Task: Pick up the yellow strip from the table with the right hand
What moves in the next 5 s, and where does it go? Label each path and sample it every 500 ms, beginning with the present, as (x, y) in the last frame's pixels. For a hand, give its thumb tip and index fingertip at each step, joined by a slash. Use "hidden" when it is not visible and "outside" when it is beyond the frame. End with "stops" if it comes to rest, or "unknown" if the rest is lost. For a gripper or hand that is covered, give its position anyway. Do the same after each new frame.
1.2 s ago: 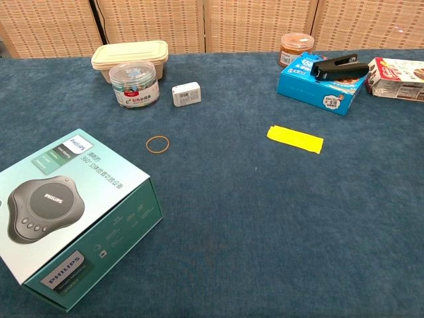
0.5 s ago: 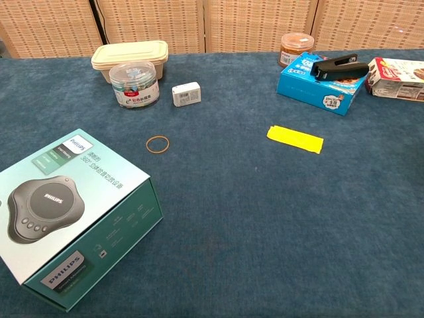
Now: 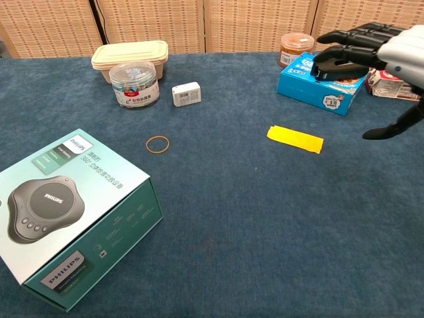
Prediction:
right robot hand: (364, 136)/(314, 60) (325, 138)/(271, 84) (324, 149)/(271, 103) (318, 153)/(266, 109) (315, 153)/(264, 110) (309, 149)/(261, 106) (312, 149)/(263, 105) (319, 150)/(268, 108) (322, 154)/(273, 113) (313, 146)/(266, 103) (309, 145)/(267, 109)

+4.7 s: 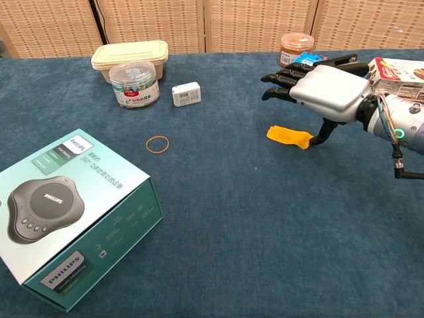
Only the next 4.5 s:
yellow tape strip: (291, 136) (293, 138) (289, 136) (289, 135) (289, 135) (285, 132) (259, 108) (258, 83) (333, 79) (408, 61)
right robot hand: (309, 142)/(263, 99) (309, 146)/(269, 115) (300, 140)/(278, 130) (301, 139)/(290, 136) (301, 137)/(295, 136) (290, 130)/(287, 128) (257, 100)/(255, 98) (253, 69)/(247, 56) (329, 52)/(311, 0) (414, 27)/(404, 0)

